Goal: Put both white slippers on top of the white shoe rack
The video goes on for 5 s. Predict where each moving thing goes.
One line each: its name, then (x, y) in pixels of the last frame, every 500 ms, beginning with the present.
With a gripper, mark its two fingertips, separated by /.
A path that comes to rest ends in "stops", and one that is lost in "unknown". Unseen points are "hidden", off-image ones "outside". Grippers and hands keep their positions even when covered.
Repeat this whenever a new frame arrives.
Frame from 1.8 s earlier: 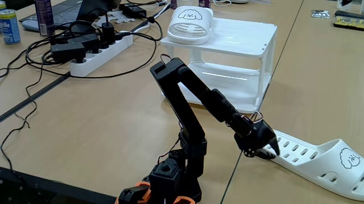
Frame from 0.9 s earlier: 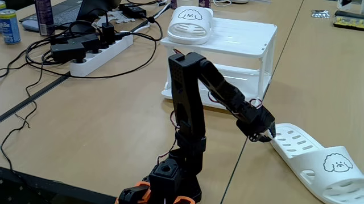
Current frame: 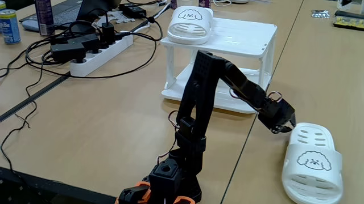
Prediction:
white slipper with dog drawing: (313, 163) (313, 165) (313, 165) (313, 165) (312, 163) (308, 158) (304, 156) stops
gripper: (295, 128)/(294, 128) (322, 131)/(321, 131) (354, 134)/(353, 134) outside outside (321, 174)/(320, 174) (324, 143)/(323, 144) (288, 106)/(288, 107) (278, 124)/(271, 132) (279, 125)/(271, 133) (262, 118)/(255, 127)

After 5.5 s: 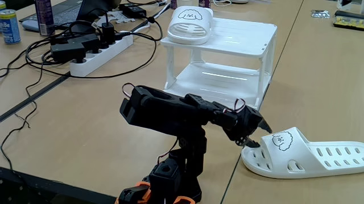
white slipper with dog drawing: (304, 156) (305, 156) (306, 155) (306, 155) (307, 155) (308, 155) (310, 154) (314, 144) (322, 105) (331, 67) (321, 31)
gripper: (273, 131)/(266, 139) (275, 133)/(267, 141) (286, 134)/(279, 143) (287, 137)/(280, 145) (283, 135)/(276, 143) (286, 140)/(279, 148) (291, 137)/(284, 145) (289, 134)/(288, 136) (309, 94)/(309, 95) (332, 51)/(331, 52) (302, 13)/(302, 15)

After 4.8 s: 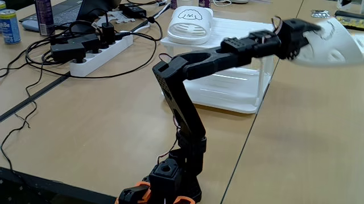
white slipper with dog drawing: (336, 44) (300, 13) (255, 8) (241, 17) (239, 24) (239, 27) (238, 29) stops
gripper: (320, 28)/(320, 29) (279, 0)/(278, 2) outside (229, 4)/(229, 6) (230, 13)/(229, 18) (235, 14)/(232, 24) (244, 15)/(240, 25) (233, 21)/(230, 31) (237, 22)/(233, 32) (233, 16)/(229, 27) (227, 25)/(227, 27)

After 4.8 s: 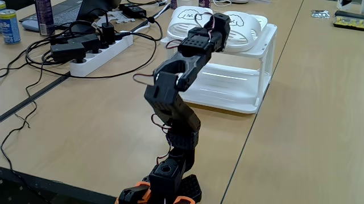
gripper: (230, 21)/(227, 30) (226, 36)/(226, 36) (226, 53)/(226, 53) (228, 44)/(228, 44) (228, 46)/(228, 47) (227, 44)/(226, 45) (227, 45)/(226, 45) (230, 42)/(229, 42) (228, 43)/(227, 44) (231, 51)/(231, 52) (230, 51)/(229, 52)

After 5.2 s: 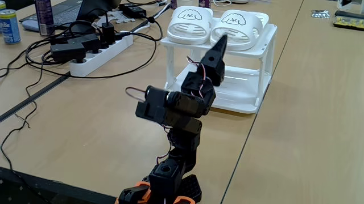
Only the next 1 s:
gripper: (228, 37)/(228, 38) (196, 6)/(196, 5) (163, 34)/(163, 34)

